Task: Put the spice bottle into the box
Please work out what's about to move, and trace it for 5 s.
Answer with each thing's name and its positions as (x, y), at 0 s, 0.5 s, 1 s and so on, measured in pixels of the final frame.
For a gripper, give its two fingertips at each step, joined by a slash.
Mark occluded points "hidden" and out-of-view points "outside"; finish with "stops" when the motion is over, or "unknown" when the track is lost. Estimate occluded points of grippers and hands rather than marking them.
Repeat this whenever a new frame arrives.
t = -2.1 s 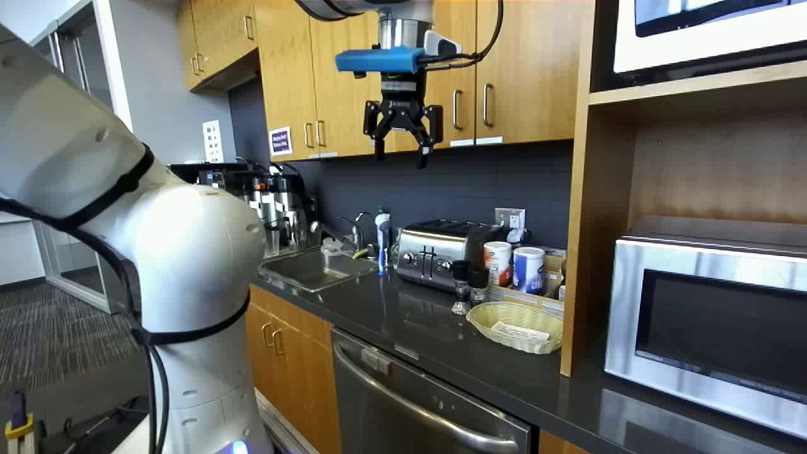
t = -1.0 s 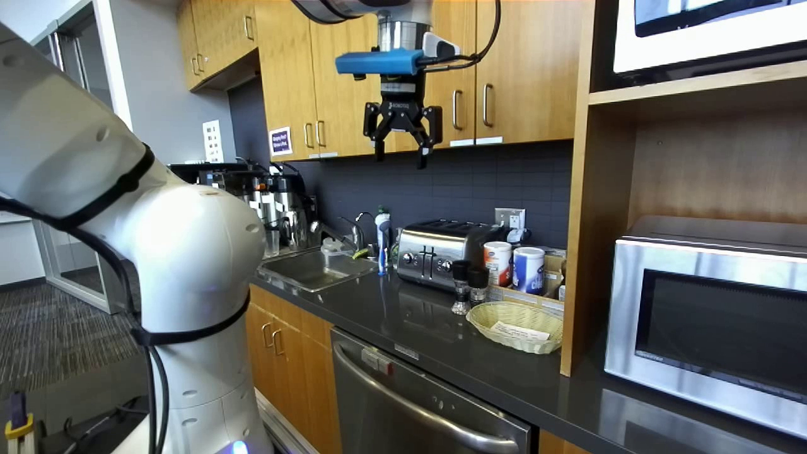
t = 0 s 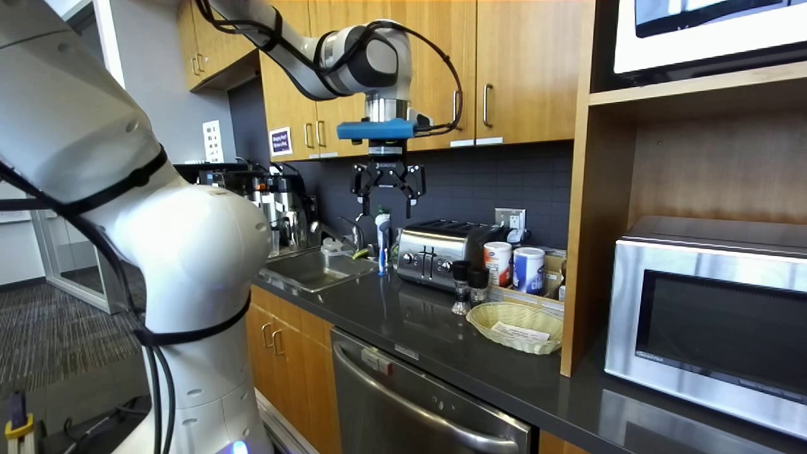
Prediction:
gripper: (410, 219)/(370, 217) (403, 233)/(364, 235) (405, 241)/(368, 244) (416, 222)/(382, 226) (438, 202)/(405, 205) (459, 217)/(426, 220) (485, 234)/(450, 236) (486, 257)/(450, 259) (478, 267)/(442, 270) (473, 272)/(438, 273) (459, 276)/(425, 275)

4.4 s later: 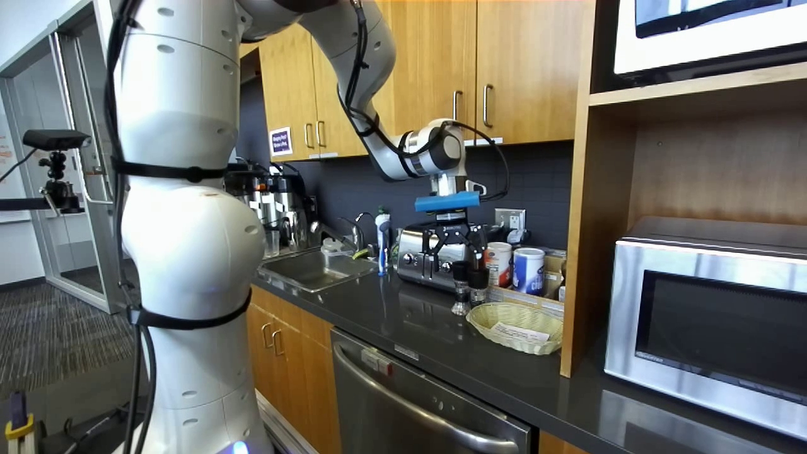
gripper: (476, 269)/(440, 271) (460, 277)/(426, 276) (463, 266)/(431, 268) (477, 259)/(444, 262) (488, 268)/(455, 270) (491, 269)/(458, 271) (496, 271)/(464, 274) (497, 273)/(465, 276) stops

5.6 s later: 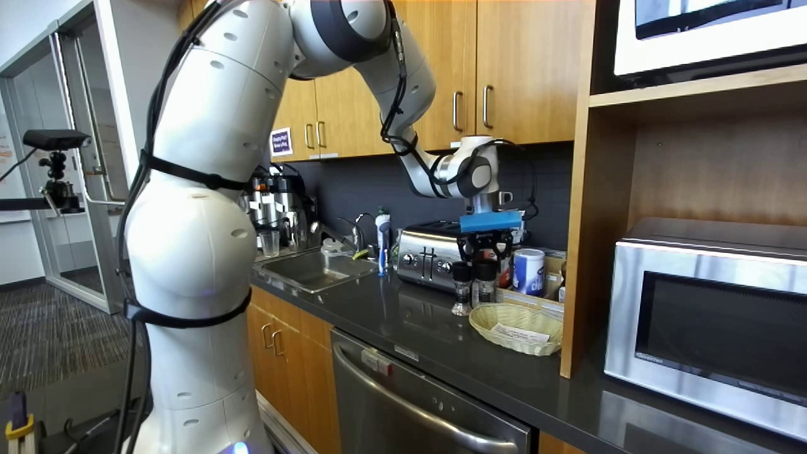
clear spice bottle with black cap: (487, 282) (487, 278) (485, 271) (485, 266) (492, 263) (502, 259) (509, 257) (515, 257) (521, 257) stops
gripper: (498, 270)/(476, 272) (500, 267)/(477, 268) (498, 257)/(475, 258) (497, 249)/(474, 250) (505, 246)/(482, 247) (516, 240)/(492, 241) (521, 241)/(497, 240) (528, 241)/(505, 241) stops

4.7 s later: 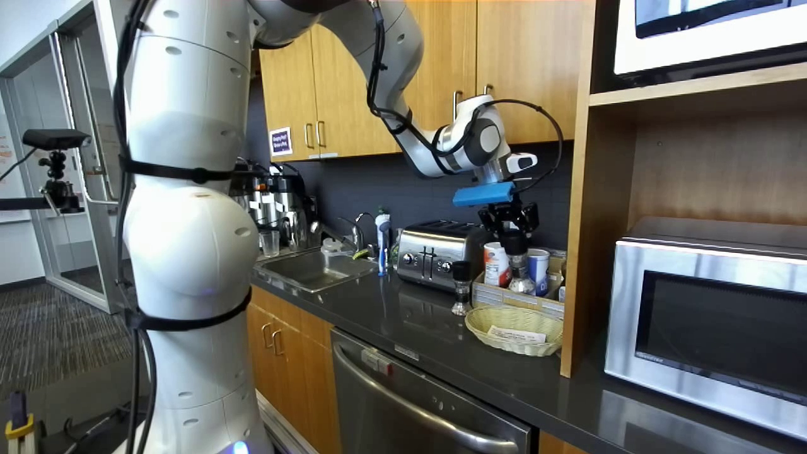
clear spice bottle with black cap: (518, 262) (528, 259) (530, 259) (529, 263) (533, 263) (540, 263) (544, 264) (547, 268) (552, 271) stops
gripper: (529, 245)/(507, 245) (538, 241)/(516, 241) (542, 240)/(520, 240) (537, 248)/(515, 248) (546, 244)/(523, 245) (552, 240)/(529, 241) (552, 246)/(529, 246) (555, 252)/(532, 252) (560, 253)/(536, 253) (569, 249)/(545, 250) (571, 242)/(547, 246)

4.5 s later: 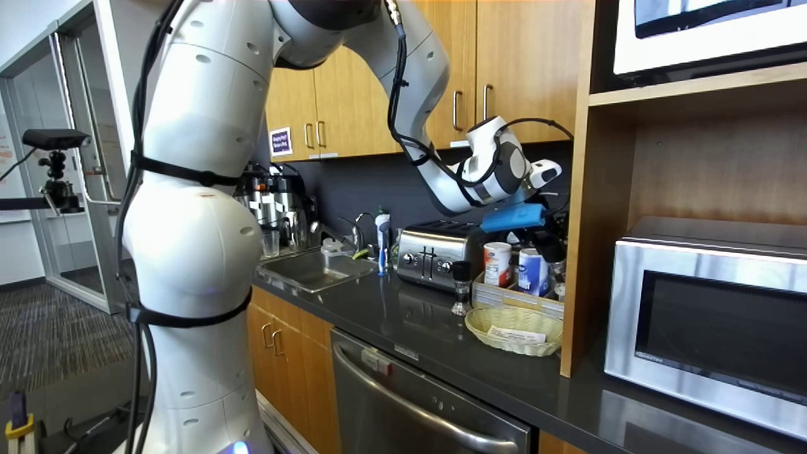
gripper: (568, 250)/(544, 251) (571, 242)/(547, 246) (564, 250)/(540, 254) (556, 251)/(533, 254) (559, 252)/(536, 255) (563, 258)/(539, 261) (560, 265)/(536, 267) (558, 254)/(535, 258) (560, 257)/(536, 261) (560, 269)/(537, 272) (561, 269)/(537, 271)

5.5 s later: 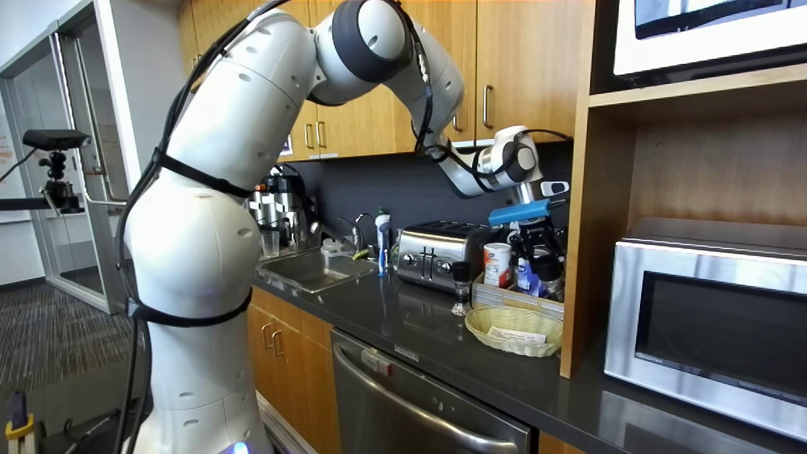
gripper: (562, 269)/(538, 271) (562, 269)/(538, 270) (563, 268)/(535, 269) (564, 268)/(530, 269) (563, 264)/(529, 265) (560, 254)/(526, 256) (557, 249)/(523, 251) (549, 250)/(515, 252) (534, 263)/(499, 264) (519, 265)/(484, 267) (505, 265)/(470, 267)

